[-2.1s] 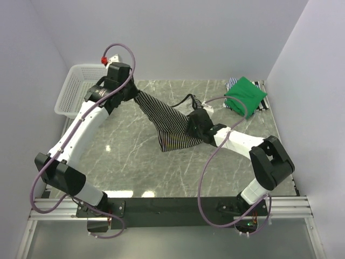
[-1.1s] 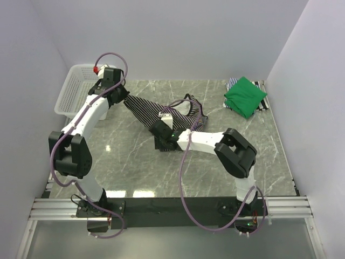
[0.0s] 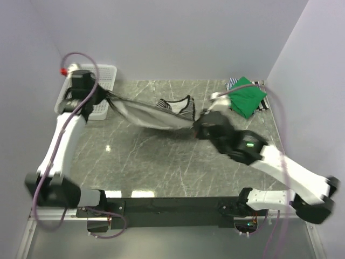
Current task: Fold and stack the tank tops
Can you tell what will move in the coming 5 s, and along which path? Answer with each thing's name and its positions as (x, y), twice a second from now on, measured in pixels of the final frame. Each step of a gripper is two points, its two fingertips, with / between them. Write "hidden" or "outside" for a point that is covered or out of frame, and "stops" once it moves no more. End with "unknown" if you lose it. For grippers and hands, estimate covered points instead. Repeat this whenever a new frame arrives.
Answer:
black and white striped tank top: (156, 113) (160, 102) (166, 79) (168, 74) (167, 124) (165, 130) (165, 132) (166, 137) (174, 141) stops
robot's left gripper: (106, 91)/(106, 91) (92, 57)/(92, 57) (118, 20)/(118, 20) (115, 73)/(115, 73) (122, 150)/(123, 149) (114, 133)/(117, 128) (133, 145)/(136, 142) (126, 147)/(128, 144) (145, 165)/(148, 162) (126, 130)/(129, 126) (134, 121)/(138, 118)
robot's right gripper: (194, 124)/(194, 124) (229, 66)/(229, 66) (217, 19)/(217, 19) (218, 77)/(218, 77) (199, 158)/(204, 159) (201, 159)/(208, 160) (195, 173)/(200, 174) (193, 182)/(200, 182) (202, 164)/(210, 166) (155, 162)/(162, 161) (136, 175)/(142, 172)

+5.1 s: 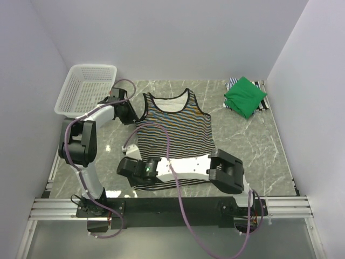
black and white striped tank top: (175, 143) (175, 143) (176, 142) (176, 142) (175, 142) (173, 144) (170, 144) (174, 144) (175, 145) (173, 145) (168, 146)
robot's left gripper: (134, 122)/(139, 120) (135, 124)/(139, 121) (135, 124)/(139, 121) (133, 125)/(137, 123) (133, 128)/(138, 125) (134, 127)/(134, 127) (132, 117)/(132, 117) (152, 109)/(152, 109) (150, 112)/(156, 109) (133, 120)/(140, 117) (118, 120)/(125, 117)
robot's right gripper: (132, 180)/(138, 177) (133, 187)/(137, 185) (145, 186)/(145, 186) (141, 186)/(141, 186) (141, 185)/(141, 185) (136, 186)/(136, 186) (136, 183)/(136, 183) (156, 181)/(156, 181) (162, 181)/(162, 181) (136, 178)/(136, 178) (128, 190)/(128, 190)

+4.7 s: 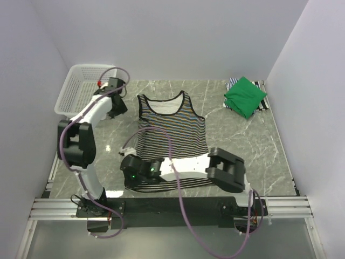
robot's left gripper: (115, 118)/(123, 114) (122, 122)/(129, 119) (126, 127)/(132, 124) (127, 128)/(130, 126) (126, 125)/(126, 125) (146, 109)/(146, 109) (162, 115)/(162, 115) (163, 117)/(167, 116) (179, 106)/(186, 105) (194, 118)/(201, 119) (197, 118)/(204, 120)
robot's right gripper: (126, 184)/(126, 184) (133, 190)/(133, 190) (134, 188)/(134, 188) (133, 187)/(133, 187) (131, 182)/(131, 182) (149, 178)/(149, 178) (165, 180)/(165, 180) (171, 182)/(172, 182) (194, 171)/(201, 174) (204, 178)/(210, 182) (205, 182)/(211, 186)

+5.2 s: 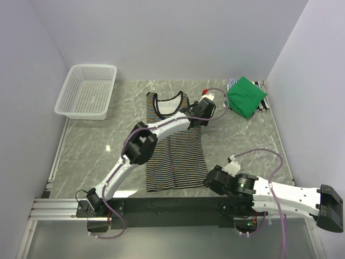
black and white striped tank top: (175, 145) (175, 145) (175, 144) (171, 143) (168, 143) (167, 143) (167, 143) (166, 141) (164, 138) stops
robot's left gripper: (197, 118)/(204, 121) (198, 121)/(202, 122) (199, 120)/(199, 120) (187, 110)/(187, 110) (169, 115)/(169, 115) (160, 120)/(165, 118) (162, 112)/(164, 111) (169, 121)/(169, 121) (164, 117)/(169, 116) (158, 110)/(165, 108) (156, 119)/(163, 117)
robot's right gripper: (204, 182)/(211, 186) (208, 184)/(209, 185) (209, 180)/(209, 180) (198, 175)/(198, 175) (177, 177)/(177, 177) (167, 181)/(173, 179) (182, 178)/(190, 178) (185, 185)/(191, 185) (185, 185)/(191, 185) (166, 176)/(173, 175) (170, 175)/(173, 174)

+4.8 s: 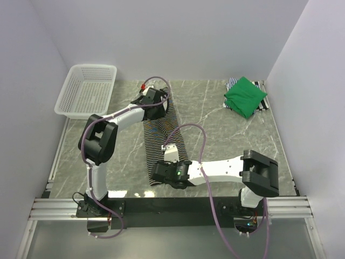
robot's left gripper: (157, 117)/(164, 115) (154, 119)/(162, 117) (158, 119)/(159, 118) (159, 115)/(159, 115) (159, 113)/(159, 113) (159, 113)/(159, 113) (159, 113)/(159, 113) (159, 113)/(159, 113) (152, 113)/(160, 109) (138, 157)/(147, 151) (145, 172)/(153, 167)
robot's right gripper: (169, 175)/(175, 173) (173, 176)/(173, 176) (171, 177)/(171, 177) (170, 180)/(170, 180) (168, 175)/(173, 174) (169, 174)/(175, 172) (172, 173)/(172, 173) (172, 176)/(172, 176) (169, 167)/(177, 166) (189, 167)/(197, 168) (184, 169)/(192, 170)

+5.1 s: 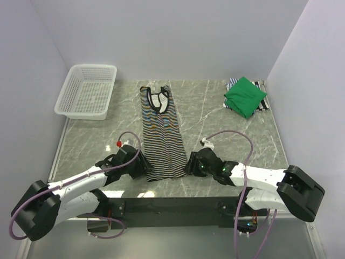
black and white striped tank top: (162, 135) (162, 137) (160, 148) (158, 139) (155, 133) (155, 127) stops
robot's left gripper: (146, 172)/(153, 168) (151, 175)/(151, 175) (150, 197)/(150, 197) (148, 163)/(148, 163) (140, 139)/(140, 139) (142, 126)/(147, 121) (138, 112)/(143, 108) (136, 131)/(136, 131) (140, 144)/(140, 144) (139, 141)/(140, 140) (152, 114)/(154, 113)
robot's right gripper: (184, 169)/(191, 170) (185, 173)/(185, 173) (182, 192)/(182, 192) (176, 153)/(176, 153) (170, 133)/(170, 133) (168, 125)/(173, 126) (170, 119)/(177, 120) (147, 127)/(152, 128) (153, 124)/(157, 126) (160, 120)/(164, 123) (158, 137)/(163, 139)

